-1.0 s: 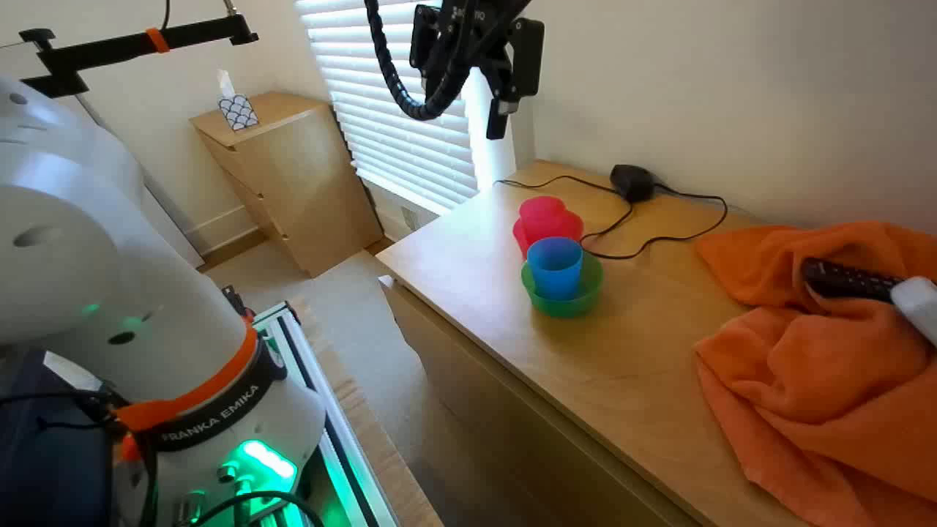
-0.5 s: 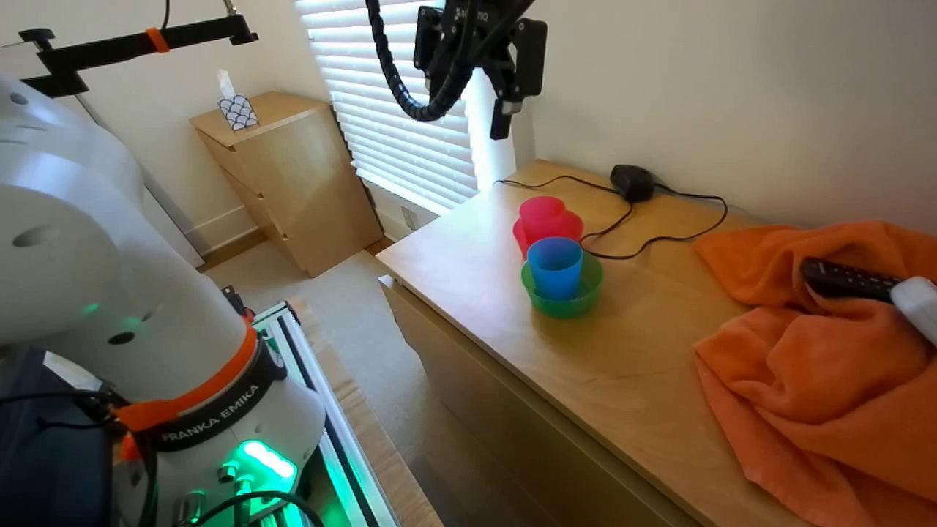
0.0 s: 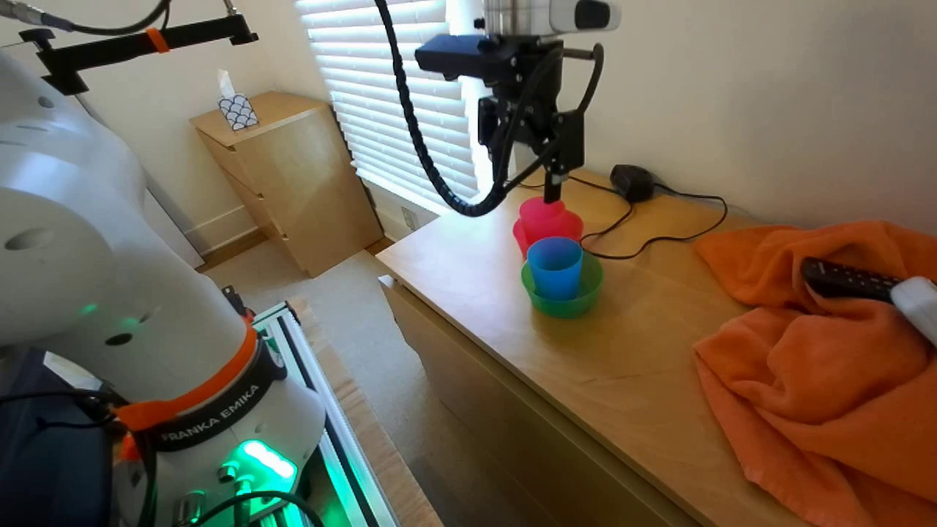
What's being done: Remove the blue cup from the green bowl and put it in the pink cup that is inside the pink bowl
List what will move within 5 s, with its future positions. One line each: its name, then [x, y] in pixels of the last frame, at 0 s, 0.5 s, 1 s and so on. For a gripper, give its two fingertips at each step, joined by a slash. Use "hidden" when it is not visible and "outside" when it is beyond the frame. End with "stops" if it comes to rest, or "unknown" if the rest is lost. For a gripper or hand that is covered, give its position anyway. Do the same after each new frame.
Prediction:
blue plastic cup: [555, 269] [555, 269] [555, 269] [556, 270] [551, 242] [541, 188] [531, 144] [523, 161] [531, 175] [538, 195] [540, 217]
gripper: [551, 203]/[503, 184] [555, 272]/[516, 246] [559, 260]/[524, 241] [541, 255]/[520, 245] [542, 254]/[540, 254] [533, 189]/[530, 189] [508, 133]/[505, 133] [502, 156]/[499, 156] [510, 170]/[508, 171] [522, 172]/[514, 174] [538, 160]/[500, 166]

